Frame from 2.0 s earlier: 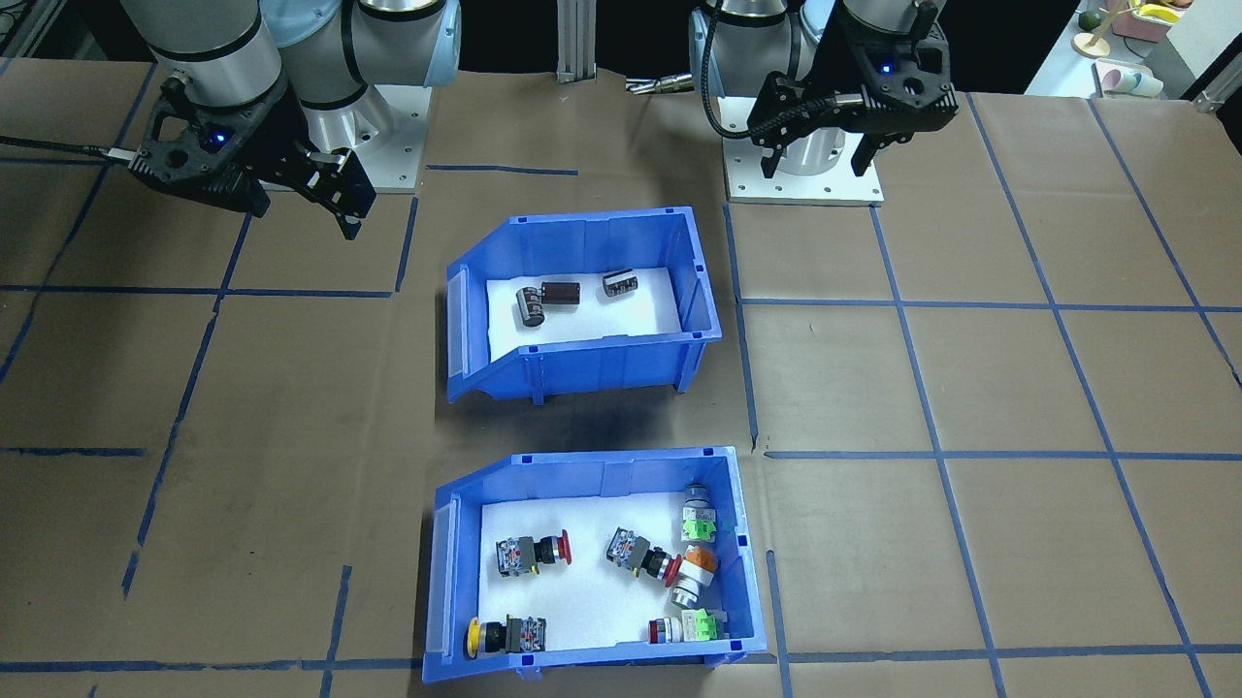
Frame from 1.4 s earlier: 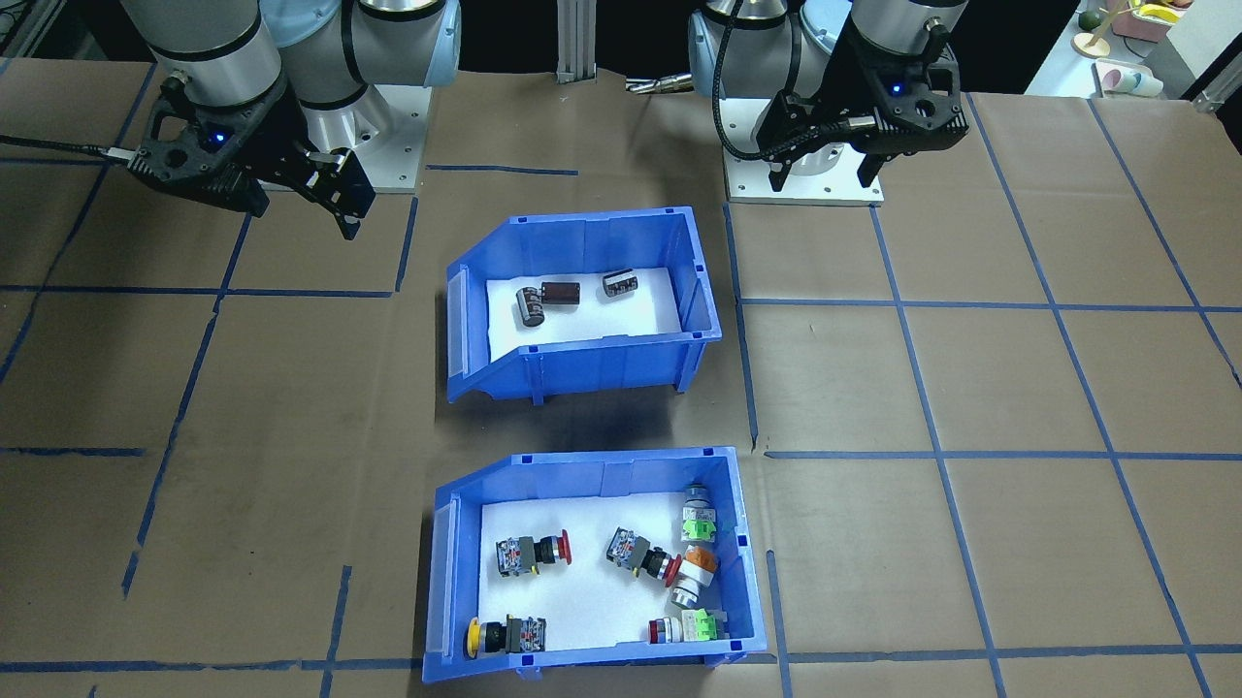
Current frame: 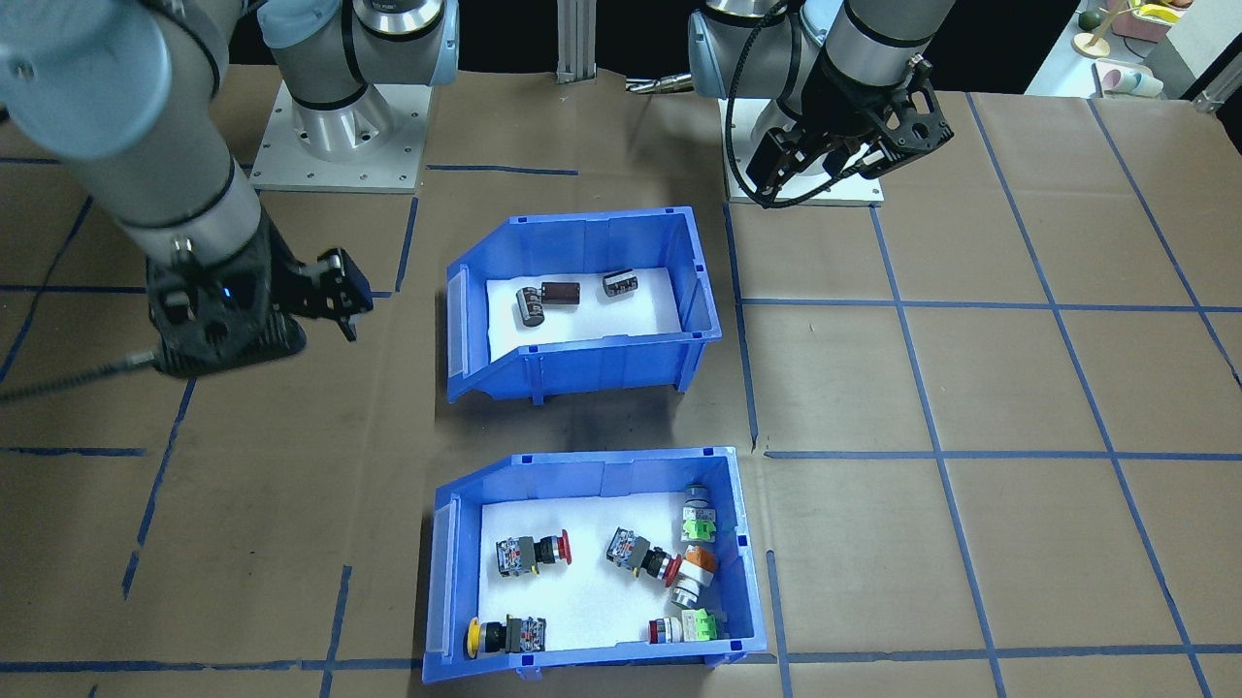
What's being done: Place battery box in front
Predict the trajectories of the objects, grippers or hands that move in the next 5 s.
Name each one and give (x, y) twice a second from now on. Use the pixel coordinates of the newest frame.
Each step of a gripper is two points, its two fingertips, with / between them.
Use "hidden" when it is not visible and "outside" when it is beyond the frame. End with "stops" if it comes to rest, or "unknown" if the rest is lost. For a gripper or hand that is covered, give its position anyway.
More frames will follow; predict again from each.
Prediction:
blue bin with batteries: (580, 306) (580, 306) (580, 306) (580, 306) (580, 306) (580, 306) (581, 307) (585, 307) (589, 308) (609, 319) (656, 351)
blue bin with push buttons: (594, 562) (594, 562) (594, 562) (594, 562) (594, 562) (594, 562) (591, 564) (578, 570) (565, 576) (481, 581) (264, 586)
left gripper: (351, 339)/(262, 345) (444, 485)/(354, 496) (621, 500)/(542, 544) (636, 477)/(623, 515) (637, 479)/(635, 517) (634, 486)/(632, 525) (624, 493)/(624, 525) (610, 495)/(610, 520) (597, 497)/(597, 516) (502, 497)/(501, 513) (259, 494)/(254, 509)
right gripper: (767, 204)/(838, 174) (724, 210)/(764, 186) (669, 217)/(688, 196) (651, 211)/(664, 189) (640, 217)/(650, 196) (629, 226)/(636, 205) (615, 236)/(619, 219) (613, 233)/(617, 218) (611, 231)/(615, 218) (620, 241)/(624, 229) (650, 276)/(654, 264)

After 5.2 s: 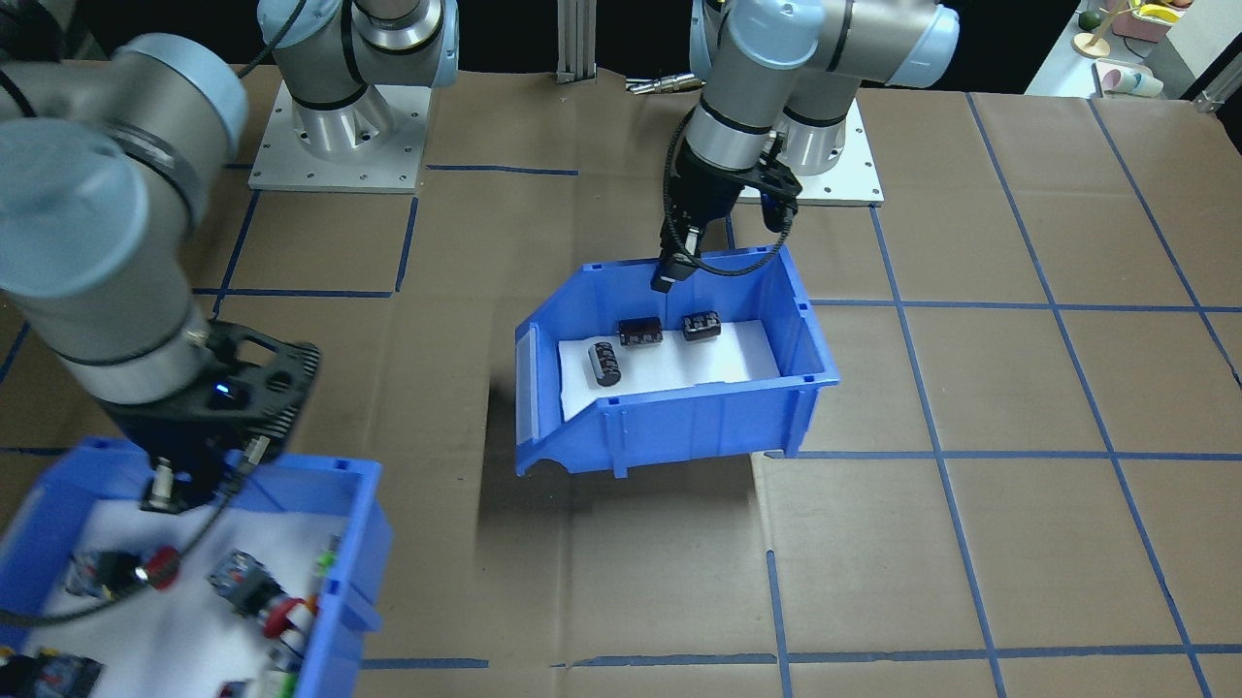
blue bin with batteries: (673, 363) (656, 426) (638, 489) (606, 521) (569, 541) (545, 553) stops
blue bin with push buttons: (182, 588) (188, 496) (194, 404) (196, 376) (196, 375) (196, 374) (196, 373) (221, 340) (263, 297) (319, 283) (376, 269)
left gripper: (167, 493)/(161, 508) (175, 400)/(170, 414) (184, 308)/(180, 320) (186, 279)/(182, 291) (186, 278)/(182, 291) (186, 277)/(182, 290) (186, 276)/(182, 289) (217, 247)/(213, 259) (269, 211)/(265, 221) (335, 202)/(332, 212) (402, 193)/(400, 203)
right gripper: (662, 289)/(666, 277) (652, 346)/(656, 334) (642, 403)/(645, 392) (615, 438)/(618, 427) (580, 463)/(584, 452) (572, 460)/(581, 444) (607, 412)/(628, 385) (690, 318)/(746, 299) (778, 222)/(871, 219) (794, 208)/(890, 212) (811, 193)/(909, 204)

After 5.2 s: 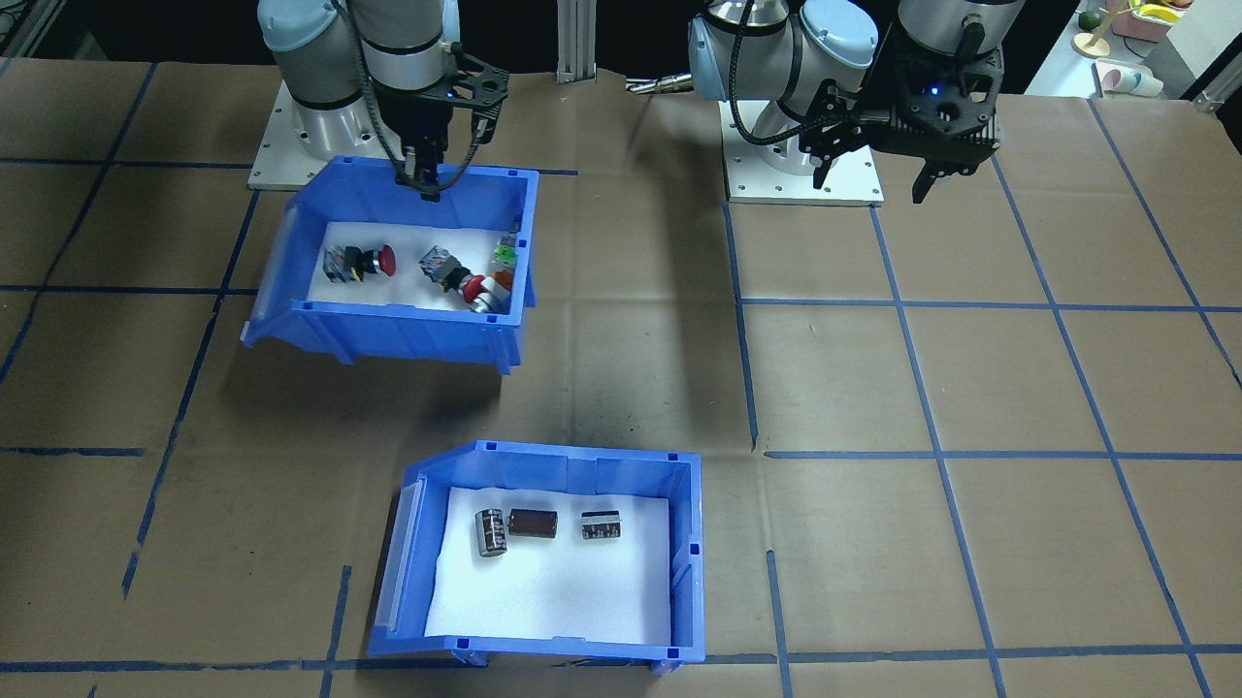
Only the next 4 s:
blue bin with push buttons: (398, 264) (476, 278) (511, 288) stops
left gripper: (427, 190)/(425, 200) (497, 206)/(496, 216) (524, 206)/(524, 219) (516, 194)/(516, 212) (472, 179)/(445, 206) (398, 162)/(321, 199) (370, 192)/(278, 213) (352, 233)/(255, 232) (338, 266)/(237, 246)
right gripper: (817, 188)/(916, 202) (802, 189)/(900, 210) stops

